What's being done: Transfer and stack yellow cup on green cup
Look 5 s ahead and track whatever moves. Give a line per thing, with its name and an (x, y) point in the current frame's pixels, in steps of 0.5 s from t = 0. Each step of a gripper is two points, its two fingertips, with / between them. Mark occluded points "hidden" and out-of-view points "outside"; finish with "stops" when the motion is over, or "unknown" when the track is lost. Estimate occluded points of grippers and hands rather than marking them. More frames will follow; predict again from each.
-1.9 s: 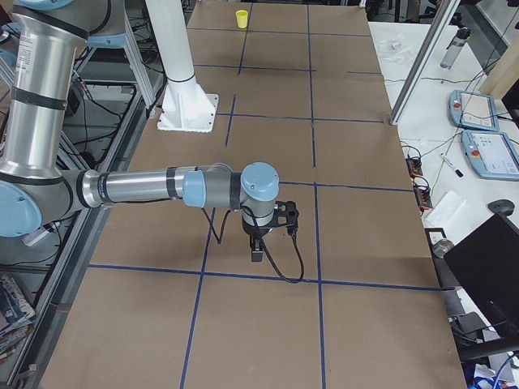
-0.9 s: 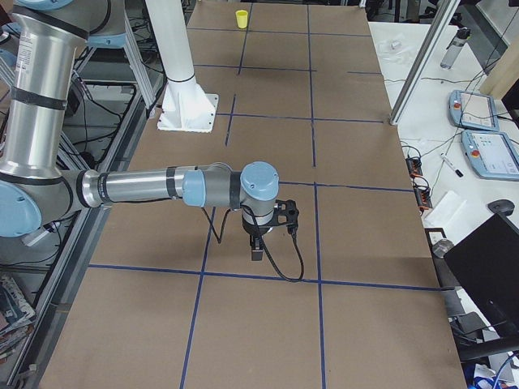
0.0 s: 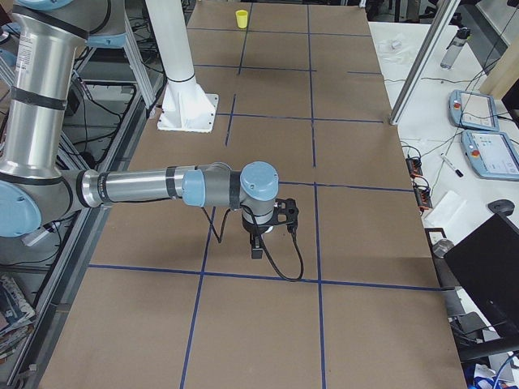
robot's left gripper: outside (290, 3)/(292, 12) (280, 9)/(286, 18) (269, 8)/(279, 16) (260, 10)/(271, 17) (249, 15)/(262, 19) (239, 19)/(253, 21) (233, 23)/(247, 23) stops

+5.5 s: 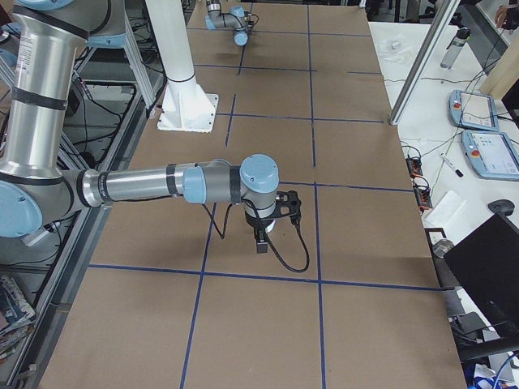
robot's left gripper: (234, 23)/(247, 24) (236, 21)/(246, 22) (238, 14)/(247, 15) (249, 3)/(259, 5) outside/(274, 1) outside outside outside outside outside (350, 4)/(348, 8)
robot's right gripper: (259, 221)/(261, 248) (259, 220)/(261, 247) (259, 220)/(261, 247) (258, 221)/(260, 248) (257, 222)/(260, 249) (257, 222)/(259, 249) (257, 222)/(259, 249) (257, 222)/(260, 249) (259, 219)/(262, 246) (266, 211)/(271, 238) (280, 195)/(287, 220)

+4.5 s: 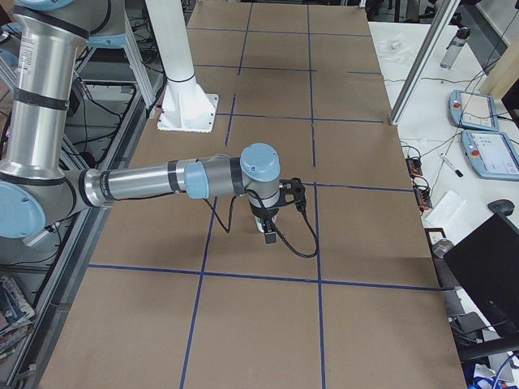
yellow cup: hidden (348, 3) (341, 25) (334, 48) (328, 64) (323, 75) (320, 81) stops
robot's left gripper: outside (350, 3)/(348, 8) (342, 36)/(341, 42) (334, 55)/(335, 61) (333, 70)/(335, 77) (324, 80)/(326, 87) stops
robot's right gripper: (266, 211)/(271, 238) (280, 195)/(287, 220) (292, 169)/(299, 193) (304, 142)/(308, 164) (315, 114)/(319, 133) (331, 95)/(334, 112) (342, 76)/(345, 91) (337, 69)/(340, 83) (327, 73)/(330, 86) (321, 76)/(325, 88) (320, 77)/(324, 89)

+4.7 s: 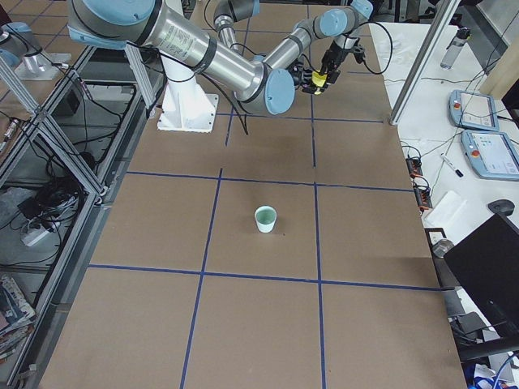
yellow cup: (319, 81) (319, 81) (319, 81) (319, 80) (320, 79) (322, 75) (328, 67) (340, 55) (354, 69) (343, 90) (320, 114)
robot's left gripper: (322, 81)/(323, 90) (322, 81)/(323, 90) (322, 81)/(323, 90) (322, 81)/(323, 90) (322, 79)/(323, 89) (321, 78)/(322, 90) (320, 78)/(321, 91) (320, 78)/(320, 91) (327, 68)/(325, 82) (337, 56)/(334, 68) (341, 48)/(338, 59)
robot's right gripper: (320, 76)/(324, 88) (320, 78)/(324, 90) (321, 83)/(322, 87) (321, 83)/(322, 85) (322, 81)/(322, 81) (323, 77)/(323, 78) (328, 70)/(328, 70) (344, 55)/(344, 55) (359, 67)/(359, 68) (356, 95)/(357, 95) (327, 118)/(328, 119)

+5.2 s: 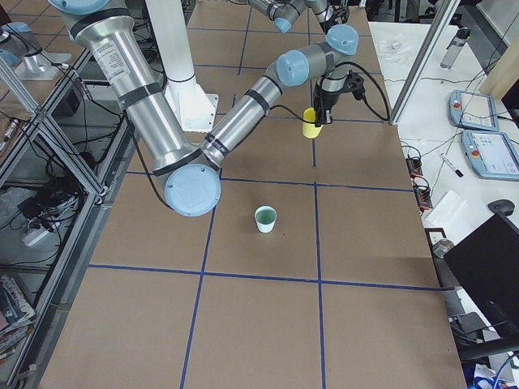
yellow cup: (312, 123) (288, 160) (263, 197) (262, 204) (264, 209) (265, 213) stops
robot's left gripper: (339, 44)/(336, 55) (330, 34)/(330, 43) (326, 30)/(326, 38) (325, 29)/(326, 36) (324, 28)/(324, 35) (323, 28)/(323, 35) (323, 28)/(323, 35) (322, 28)/(321, 36) (323, 16)/(318, 25) outside/(309, 5) outside/(288, 2)
robot's right gripper: (315, 127)/(316, 128) (285, 164)/(286, 164) (266, 202)/(266, 202) (265, 209)/(265, 210) (270, 212)/(270, 212) (269, 214)/(270, 216) (269, 207)/(273, 221) (269, 199)/(276, 221) (264, 210)/(272, 234) (252, 230)/(256, 256) (251, 236)/(253, 263)

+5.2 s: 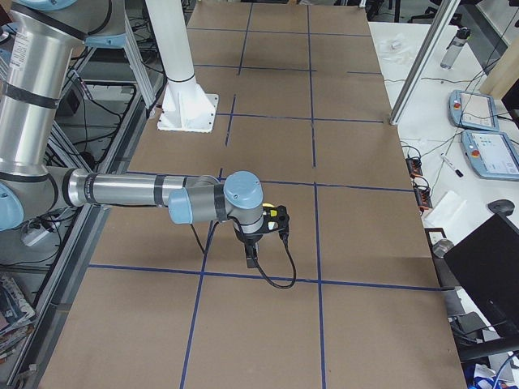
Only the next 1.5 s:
robot's right gripper: (252, 235)/(254, 262) (261, 228)/(262, 255) stops

